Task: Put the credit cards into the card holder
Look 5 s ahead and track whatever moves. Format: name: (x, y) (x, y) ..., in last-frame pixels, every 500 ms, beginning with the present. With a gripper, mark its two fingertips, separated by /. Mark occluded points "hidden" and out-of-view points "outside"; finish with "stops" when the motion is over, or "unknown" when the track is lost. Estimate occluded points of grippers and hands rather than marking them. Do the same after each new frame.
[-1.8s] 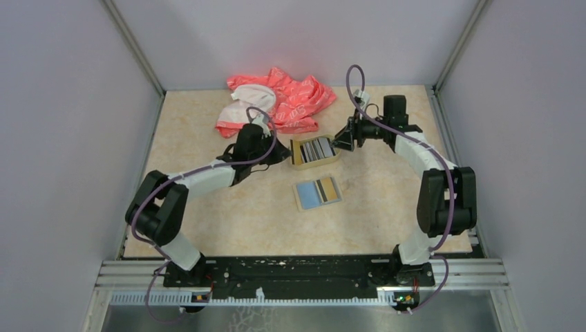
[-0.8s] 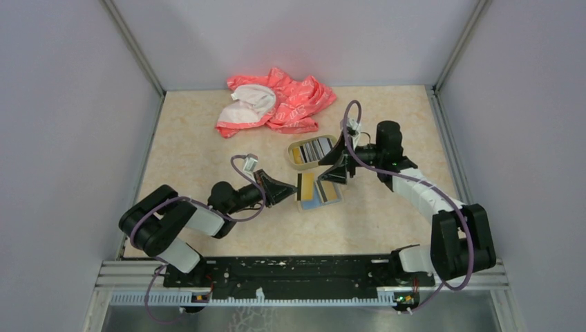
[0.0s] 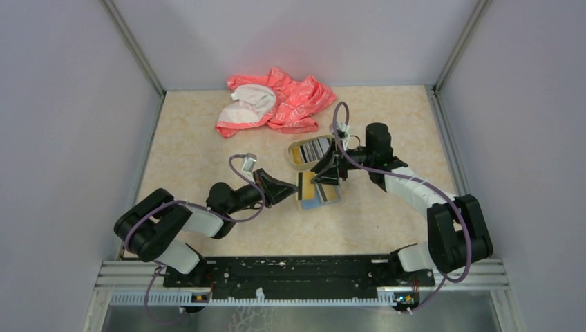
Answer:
gold credit card with black stripe: (307, 185) (307, 186) (308, 186) (308, 185) (308, 184) (308, 183) (312, 183) (319, 183) (325, 183) stops
robot's left gripper: (298, 187)/(298, 187) (297, 187)/(300, 194) (303, 199)/(305, 211) (308, 195)/(308, 195) (307, 193)/(307, 193) (306, 196)/(306, 196) (283, 192)/(295, 195) (302, 194)/(307, 194) (309, 192)/(310, 192) (306, 195)/(306, 195) (305, 197)/(305, 197)
robot's right gripper: (310, 180)/(310, 172) (307, 182)/(307, 182) (308, 180)/(308, 180) (308, 182)/(308, 181) (314, 185)/(312, 177) (311, 183)/(311, 183) (318, 175)/(318, 175) (328, 174)/(328, 174) stops

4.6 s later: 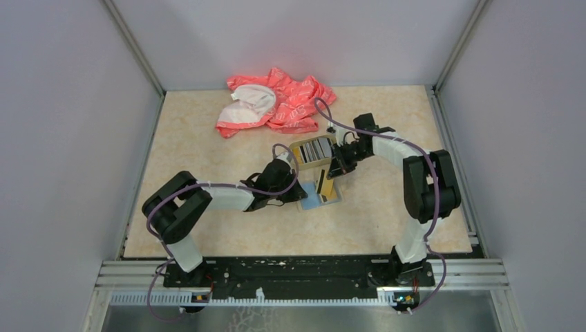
gold credit card with black stripe: (326, 183) (326, 183) (325, 184) (324, 184) (324, 186) (323, 188) (323, 191) (321, 195) (320, 194) (317, 194) (315, 194)
robot's right gripper: (328, 177)/(328, 177) (328, 177)/(328, 177) (327, 178)/(327, 178) (325, 178)/(326, 178) (326, 180)/(326, 180) (324, 183)/(325, 183) (326, 185)/(326, 185) (322, 190)/(322, 189) (320, 189)/(321, 188) (316, 187)/(318, 186) (314, 189)/(316, 188)

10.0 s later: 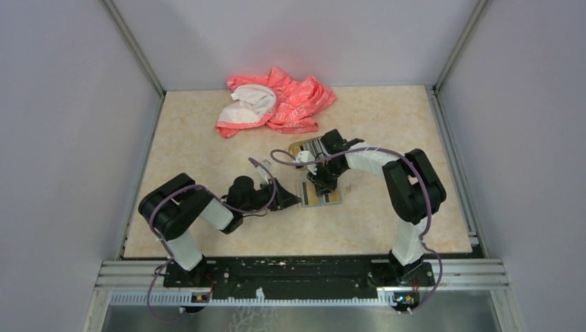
gold credit card with black stripe: (310, 194) (310, 194) (310, 194) (310, 194) (310, 194) (313, 192) (318, 191) (322, 190) (327, 190) stops
robot's left gripper: (297, 200)/(301, 199) (301, 199)/(305, 198) (302, 199)/(306, 198) (301, 200)/(306, 199) (303, 200)/(308, 199) (305, 199)/(309, 198) (309, 194)/(314, 193) (319, 190)/(324, 189) (323, 190)/(328, 190) (322, 189)/(327, 190) (285, 167)/(301, 177)
robot's right gripper: (317, 195)/(317, 194) (317, 195)/(317, 194) (317, 195)/(317, 194) (317, 195)/(317, 194) (317, 195)/(317, 194) (317, 196)/(317, 192) (320, 185)/(321, 180) (326, 172)/(327, 170) (328, 173)/(330, 171) (327, 168)/(328, 166) (328, 184)/(328, 182)

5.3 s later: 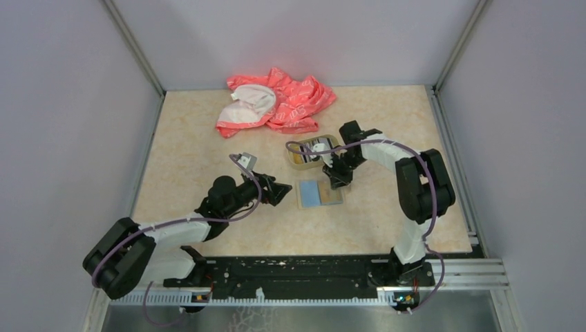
robot's left gripper: (276, 178)/(291, 186) (285, 182)/(295, 186) (296, 147)/(307, 146) (302, 148)/(312, 142) (302, 147)/(315, 141) (301, 148)/(315, 141) (302, 149)/(317, 142) (304, 150)/(319, 143) (311, 149)/(323, 143) (314, 152)/(324, 146) (310, 154)/(320, 148)
robot's right gripper: (332, 188)/(332, 186) (335, 186)/(335, 184) (322, 150)/(328, 126) (324, 155)/(332, 137) stops

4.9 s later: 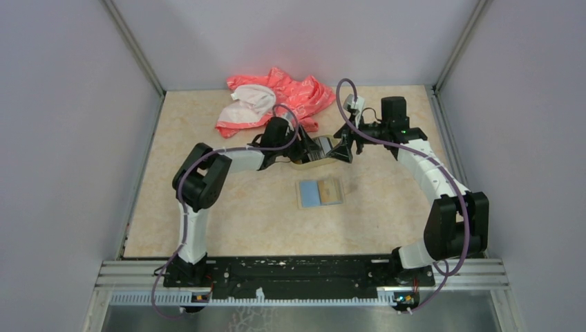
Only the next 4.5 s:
silver credit card: (304, 153) (304, 153) (304, 153) (304, 153) (304, 153) (304, 153) (303, 152) (302, 152) (297, 150) (296, 168)
robot's left gripper: (310, 154)/(320, 148) (309, 152)/(316, 148) (308, 153)/(310, 152) (307, 151)/(307, 151) (305, 151)/(306, 151) (306, 152)/(308, 151) (304, 152)/(306, 152) (303, 151)/(303, 151) (297, 150)/(297, 150) (293, 171)/(293, 171)
robot's right gripper: (327, 154)/(334, 136) (327, 154)/(333, 137) (326, 154)/(333, 137) (326, 154)/(333, 137) (326, 154)/(333, 137) (326, 154)/(333, 137) (326, 154)/(333, 137) (326, 154)/(333, 137) (326, 155)/(332, 138) (327, 178)/(326, 154)

